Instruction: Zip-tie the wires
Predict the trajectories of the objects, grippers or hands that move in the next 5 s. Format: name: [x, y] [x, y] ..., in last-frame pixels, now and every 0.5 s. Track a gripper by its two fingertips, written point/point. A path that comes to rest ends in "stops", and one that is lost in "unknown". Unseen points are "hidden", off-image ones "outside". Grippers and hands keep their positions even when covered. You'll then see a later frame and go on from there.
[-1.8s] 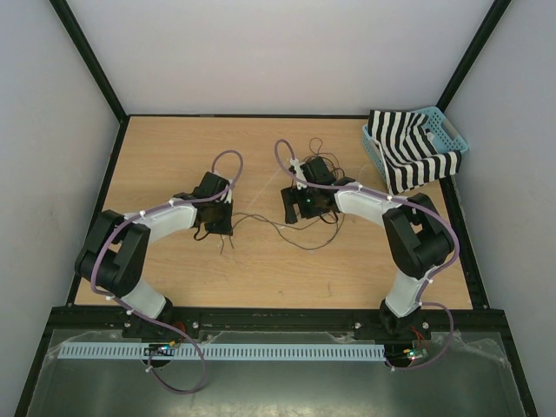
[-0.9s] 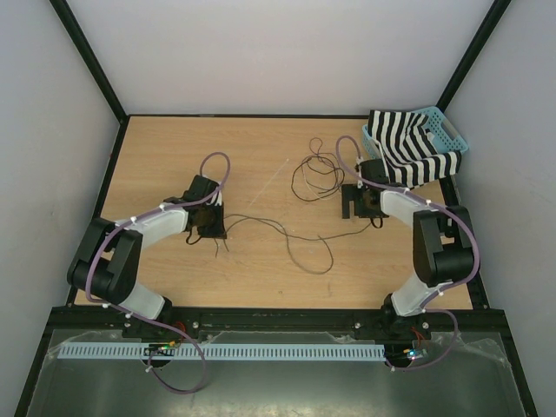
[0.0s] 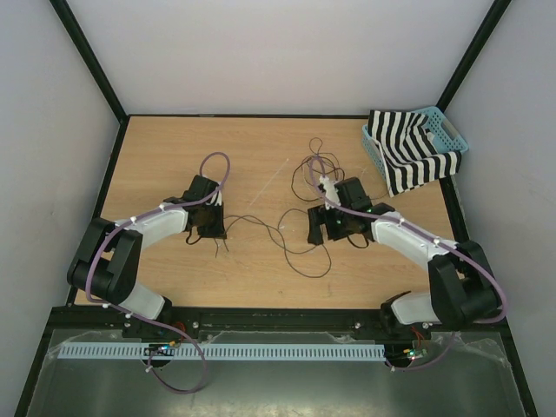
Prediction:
robot's left gripper: [223, 237]/[224, 236] [223, 237]/[224, 236] [223, 237]/[224, 237] [223, 237]/[224, 237] [223, 237]/[224, 237] [222, 237]/[223, 237] [216, 240]/[220, 239] [200, 240]/[223, 238] [196, 202]/[223, 196] [205, 143]/[230, 139] [208, 149]/[231, 145]
robot's right gripper: [310, 240]/[330, 233] [306, 247]/[325, 241] [294, 248]/[313, 240] [292, 253]/[311, 245] [303, 274]/[322, 266] [299, 268]/[320, 259] [290, 243]/[313, 232] [294, 227]/[317, 218] [318, 185]/[343, 183] [307, 174]/[328, 172] [294, 178]/[307, 175]

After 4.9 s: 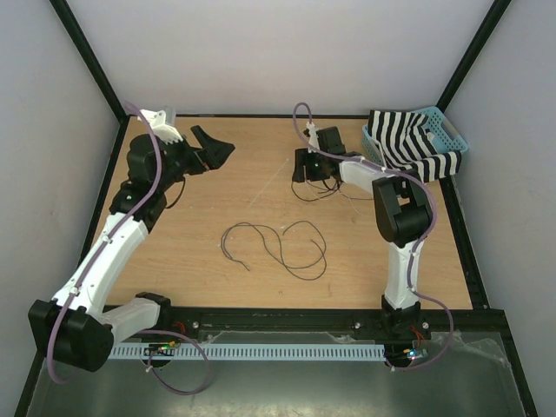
white wire: [335, 185] [335, 149] [335, 114] [333, 106] [335, 118] [334, 143] [331, 154] [339, 156] [333, 155] stops
robot's left gripper: [208, 150]/[232, 145] [205, 147]/[228, 144] [207, 119]/[230, 120] [239, 125]/[262, 133] [250, 126]/[272, 140] [268, 134]/[286, 151] [306, 171]/[313, 184] [311, 177]/[314, 183] [311, 176]/[315, 184] [296, 169]/[305, 180] [298, 169]/[306, 182]
robot's right gripper: [294, 179]/[309, 176] [302, 170]/[302, 170] [336, 53]/[336, 53] [344, 37]/[344, 37] [352, 52]/[352, 52] [336, 92]/[336, 92] [339, 102]/[339, 102] stops

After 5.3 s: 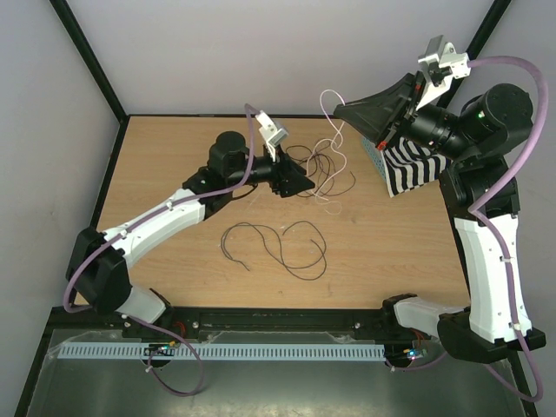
white wire: [328, 152] [335, 156] [345, 169] [333, 193] [318, 209] [304, 224] [299, 233] [302, 236] stops
thin purple wire: [324, 170] [324, 170] [324, 170] [324, 170] [324, 170] [324, 170] [324, 170] [324, 170] [324, 170] [324, 162] [325, 135]
robot's left gripper: [307, 172]/[315, 184] [312, 178]/[313, 179] [290, 172]/[290, 173] [258, 199]/[259, 200] [233, 218]/[234, 219] [216, 230]/[216, 230] [207, 242]/[210, 242] [188, 233]/[213, 230] [175, 182]/[207, 179] [187, 180]/[215, 182] [196, 173]/[222, 176]
robot's right gripper: [338, 106]/[338, 106] [343, 105]/[343, 105] [399, 110]/[399, 110] [339, 193]/[339, 193] [306, 231]/[307, 231] [298, 240]/[301, 239] [296, 234]/[315, 224] [302, 191]/[328, 182] [307, 173]/[332, 169] [307, 177]/[318, 175] [317, 151]/[317, 151]

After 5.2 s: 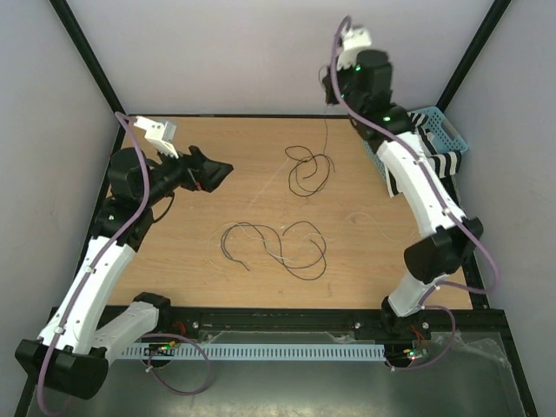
thin purple wire: [326, 124] [334, 75] [342, 70] [347, 77] [349, 86] [326, 91] [279, 134] [277, 174] [291, 206] [294, 217] [300, 225]
robot's left gripper: [207, 159]/[231, 166] [232, 155]/[254, 162] [287, 168]/[305, 180] [316, 157]/[334, 174] [318, 156]/[318, 156] [284, 76]/[285, 76] [222, 140]/[223, 140] [205, 189]/[206, 189] [221, 209]/[224, 210] [224, 227]/[231, 229] [211, 223]/[235, 228]
robot's right gripper: [326, 80]/[326, 80] [353, 14]/[353, 14] [370, 18]/[370, 18] [364, 36]/[364, 36] [397, 51]/[397, 51] [405, 80]/[405, 80] [355, 128]/[355, 128] [336, 188]/[336, 188] [359, 191]/[359, 191] [364, 205]/[364, 205] [362, 209]/[372, 207]

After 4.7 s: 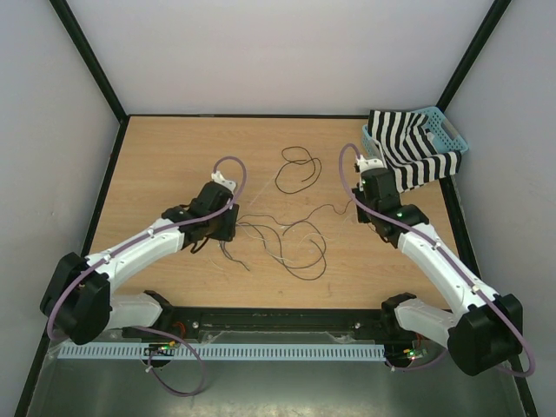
thin purple wire: [295, 221] [304, 228] [303, 233] stops
black wire: [299, 169] [299, 169] [299, 169] [299, 169] [298, 169] [308, 157] [317, 120] [328, 155] [313, 175] [300, 184] [300, 185]
robot's left gripper: [222, 230]/[234, 233] [206, 215]/[236, 221] [199, 174]/[231, 179] [200, 167]/[231, 175] [201, 172]/[230, 182] [209, 170]/[237, 179] [229, 136]/[253, 148] [248, 146]/[263, 162] [284, 173]/[286, 193] [302, 166]/[304, 183] [316, 171]/[316, 189]
robot's right gripper: [364, 208]/[364, 208] [361, 209]/[374, 207] [326, 192]/[346, 189] [307, 160]/[327, 159] [313, 168]/[322, 168] [322, 149]/[322, 149] [345, 97]/[345, 97] [354, 133]/[354, 133] [345, 148]/[345, 148] [330, 156]/[330, 156] [326, 157]/[326, 157]

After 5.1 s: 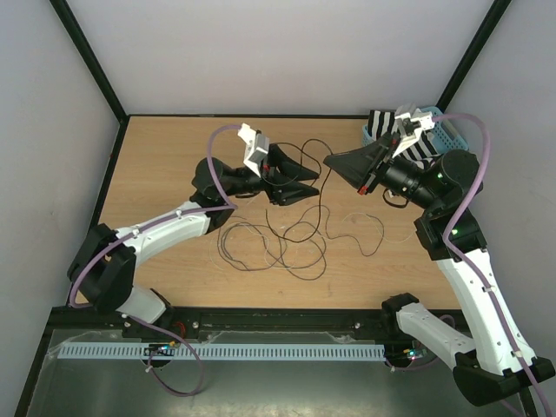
black wire: [301, 185] [310, 173] [313, 169] [314, 184] [307, 208] [292, 235] [289, 239] [289, 238] [294, 239] [300, 241] [300, 241]
robot's left gripper: [319, 176]/[319, 190] [305, 174]/[305, 175] [249, 177]/[250, 177] [225, 197]/[226, 197] [219, 219]/[219, 220] [199, 237]/[200, 237] [194, 243]/[195, 243] [198, 249]/[199, 248] [182, 246]/[207, 242] [208, 226]/[231, 226] [262, 232]/[278, 238]
robot's right gripper: [326, 157]/[326, 157] [333, 155]/[333, 155] [401, 150]/[401, 150] [405, 168]/[405, 168] [372, 193]/[372, 193] [349, 226]/[349, 226] [342, 235]/[346, 232] [329, 217]/[348, 207] [317, 204]/[340, 193] [300, 206]/[322, 196] [302, 203]/[324, 194]

